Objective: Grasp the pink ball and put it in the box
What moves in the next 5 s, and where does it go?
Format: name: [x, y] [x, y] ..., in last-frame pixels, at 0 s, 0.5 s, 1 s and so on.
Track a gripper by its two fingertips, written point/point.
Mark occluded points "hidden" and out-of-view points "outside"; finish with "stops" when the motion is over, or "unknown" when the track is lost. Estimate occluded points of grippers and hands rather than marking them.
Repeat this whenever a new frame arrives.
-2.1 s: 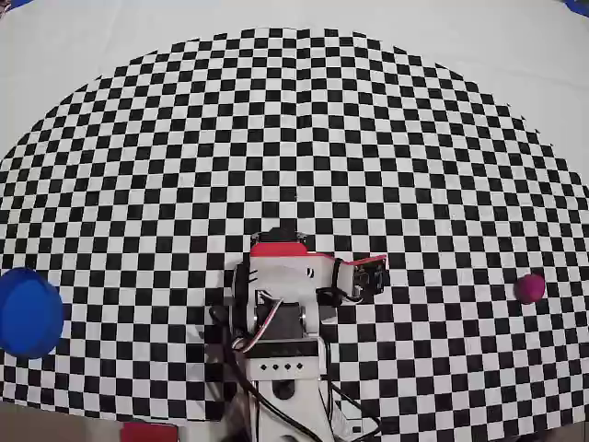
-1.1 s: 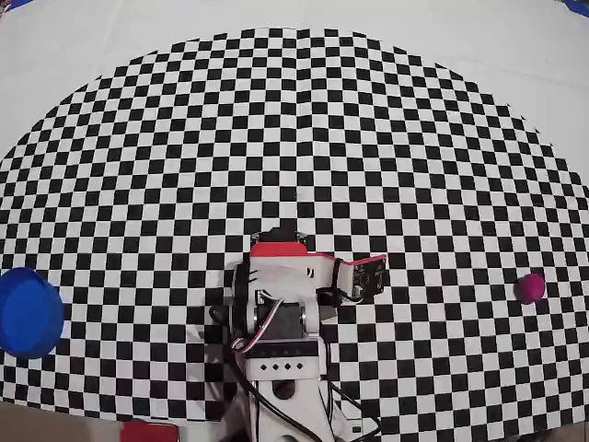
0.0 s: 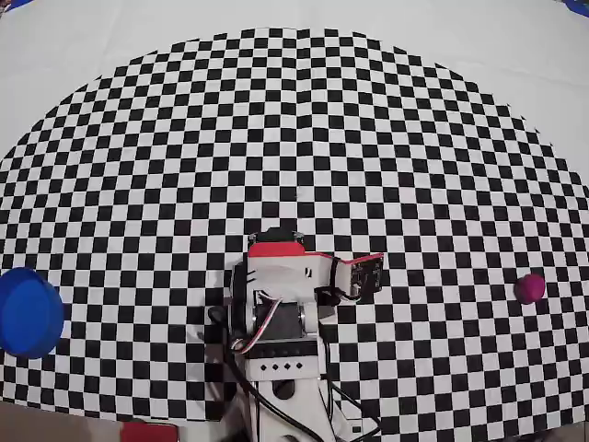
gripper: [282, 210]/[282, 209] [281, 188]/[281, 187] [280, 173]/[280, 173] [277, 136]/[277, 136] [284, 121]/[279, 116] [289, 125]/[262, 122] [289, 119]/[250, 121] [289, 113]/[247, 115] [293, 110]/[251, 112] [333, 113]/[292, 109] [386, 124]/[347, 113]

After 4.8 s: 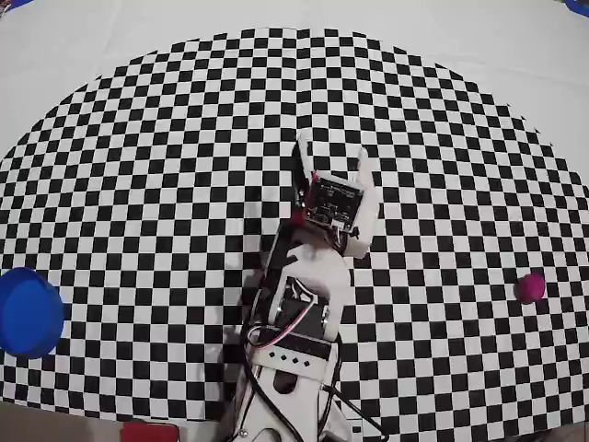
gripper: [368, 120]/[328, 111] [411, 133]/[372, 118] [447, 150]/[411, 130] [465, 162]/[430, 139] [484, 176]/[451, 151] [501, 192]/[470, 164] [524, 218]/[497, 186] [540, 241]/[516, 206] [549, 256]/[527, 220] [548, 270]/[528, 234] [549, 272]/[530, 238]

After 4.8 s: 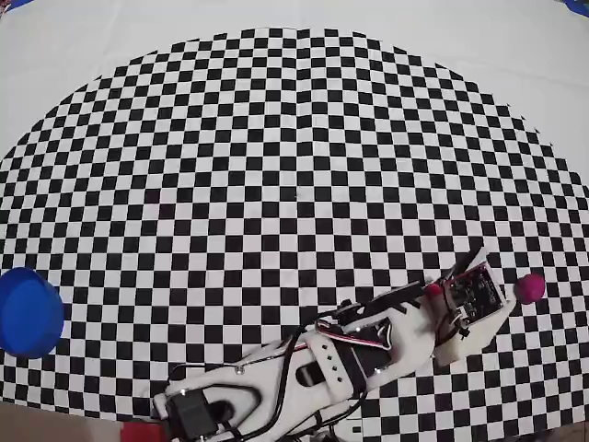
gripper: [547, 273]/[528, 239] [555, 272]/[537, 238] [568, 280]/[552, 246] [575, 283]/[561, 251] [579, 283]/[565, 252] [586, 279]/[573, 249] [585, 281]/[572, 252] stops

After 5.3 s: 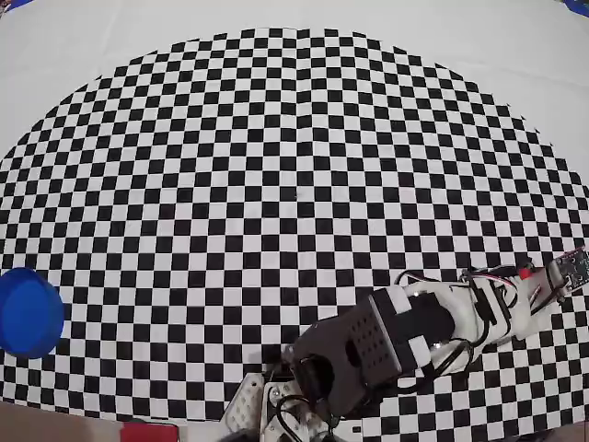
gripper: [587, 281]/[575, 254] [587, 282]/[577, 255] [585, 284]/[573, 258] [587, 282]/[577, 256] [587, 281]/[575, 255] [587, 281]/[576, 255] [587, 281]/[576, 255] [586, 282]/[574, 256] [586, 282]/[579, 265] [586, 282]/[580, 269] outside/[584, 266]

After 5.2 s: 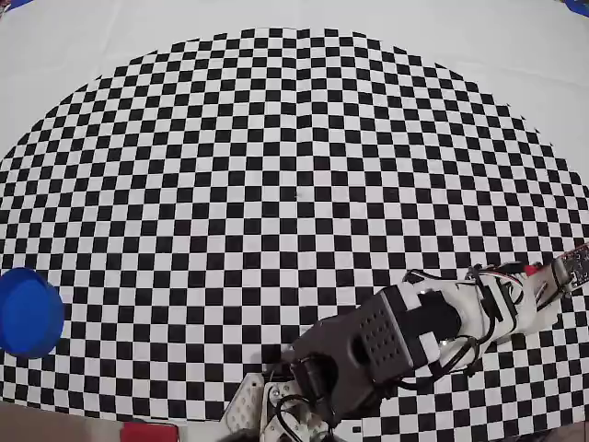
gripper: outside/[587, 263] outside outside outside outside [579, 202]/[568, 187] [510, 123]/[495, 112] [457, 85]/[440, 78] [402, 66]/[384, 61] [335, 61]/[316, 60] [268, 62]/[250, 64]

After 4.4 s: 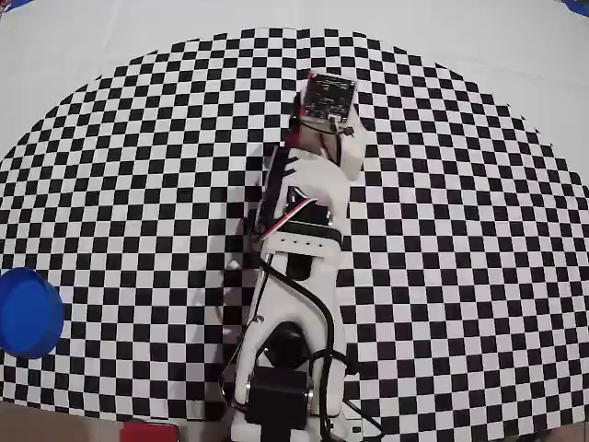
pink ball: hidden hidden hidden hidden [121, 157] [81, 192] [55, 225] [41, 249] [30, 270] [25, 286] hidden
gripper: [352, 62]/[333, 60] [278, 61]/[259, 63] [215, 71]/[197, 76] [159, 91]/[142, 99] [118, 113]/[103, 124] [71, 151]/[58, 164] [41, 184]/[31, 199] [21, 215]/[14, 231] [11, 238]/[5, 255] [6, 258]/[2, 275] [10, 269]/[6, 285]

